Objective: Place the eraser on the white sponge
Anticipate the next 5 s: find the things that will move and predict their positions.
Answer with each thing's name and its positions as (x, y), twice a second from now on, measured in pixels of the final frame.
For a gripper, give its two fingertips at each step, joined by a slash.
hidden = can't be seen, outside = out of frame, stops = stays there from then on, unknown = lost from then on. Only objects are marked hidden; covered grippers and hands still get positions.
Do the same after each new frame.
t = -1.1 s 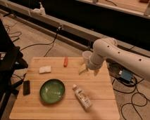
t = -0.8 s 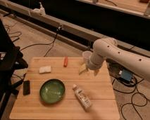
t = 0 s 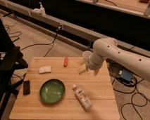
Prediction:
robot's right gripper: (81, 74)/(96, 74) (81, 74)/(96, 74) (81, 74)/(96, 74) (72, 65)/(86, 64) (57, 63)/(71, 60) (55, 65)/(69, 61) (41, 71)/(54, 66) (27, 75)/(41, 69) (26, 77)/(40, 71) (20, 85)/(34, 78) (17, 87)/(31, 80)

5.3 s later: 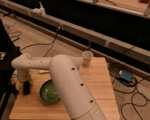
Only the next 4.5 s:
black eraser: (27, 88) (28, 87) (25, 85) (25, 77) (31, 73) (38, 70) (46, 68) stops
robot's right gripper: (18, 89)/(32, 82) (23, 90)/(31, 86) (25, 86)/(26, 86) (24, 77)/(25, 77) (37, 69)/(38, 69) (38, 68)/(39, 68) (46, 67)/(47, 67) (43, 67)/(52, 67) (40, 67)/(53, 66) (39, 63)/(53, 62)

